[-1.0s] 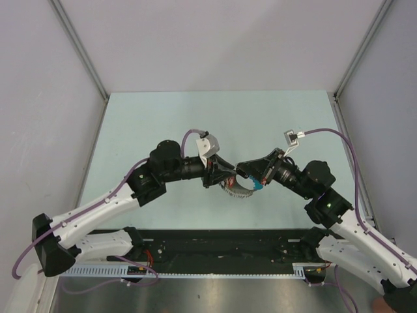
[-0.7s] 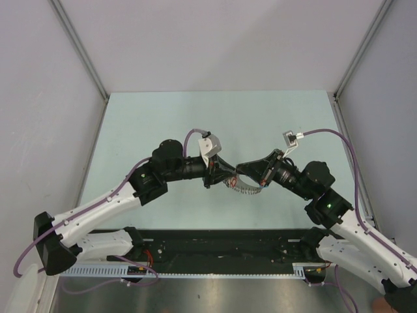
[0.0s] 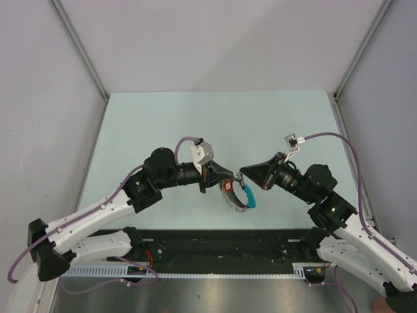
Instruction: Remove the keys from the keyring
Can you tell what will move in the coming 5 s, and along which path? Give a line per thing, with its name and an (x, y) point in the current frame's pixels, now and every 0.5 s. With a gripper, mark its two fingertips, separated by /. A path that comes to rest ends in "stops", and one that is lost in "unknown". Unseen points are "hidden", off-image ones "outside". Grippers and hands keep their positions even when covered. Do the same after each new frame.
robot's left gripper: (233, 174)/(233, 174) (229, 173)/(229, 173) (227, 167)/(230, 176) (229, 170)/(231, 178) (228, 169)/(230, 178) (227, 169)/(229, 178) (226, 169)/(228, 178) (227, 168)/(229, 177) (229, 168)/(232, 175) (232, 175)/(233, 178) (233, 177)/(233, 177)
robot's right gripper: (242, 168)/(242, 168) (242, 166)/(242, 166) (238, 169)/(238, 169) (236, 170)/(236, 170) (236, 172)/(236, 172) (235, 172)/(235, 172) (234, 172)/(234, 172) (234, 171)/(234, 171) (233, 170)/(233, 170) (233, 171)/(233, 171) (237, 172)/(237, 172)

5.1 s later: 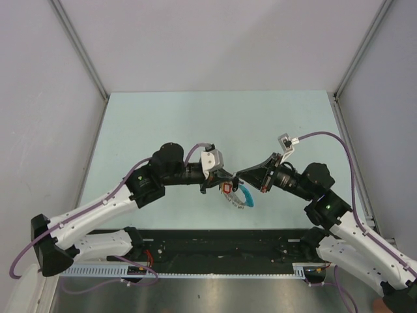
large metal keyring with blue handle and red tag: (238, 194) (231, 190) (224, 187) (217, 183) (195, 175) (191, 174) (187, 169) (174, 156) (185, 156) (185, 160) (185, 160)
key with black tag: (235, 183) (243, 188) (251, 194) (259, 199) (259, 199) (259, 200) (264, 193) (285, 176) stops
robot's left gripper: (233, 177)/(233, 177) (227, 175)/(227, 175) (228, 177)/(228, 177) (212, 168)/(212, 168) (183, 159)/(183, 159) (182, 159)/(182, 159) (177, 155)/(177, 155) (166, 138)/(166, 138) (167, 149)/(167, 149) (160, 153)/(173, 152) (168, 135)/(185, 143)
robot's right gripper: (237, 172)/(237, 172) (241, 170)/(241, 170) (241, 170)/(243, 168) (259, 174)/(264, 175) (262, 192)/(267, 195) (263, 194)/(268, 198) (263, 191)/(263, 191) (291, 166)/(291, 166) (278, 132)/(293, 145) (258, 138)/(279, 144) (260, 145)/(280, 148)

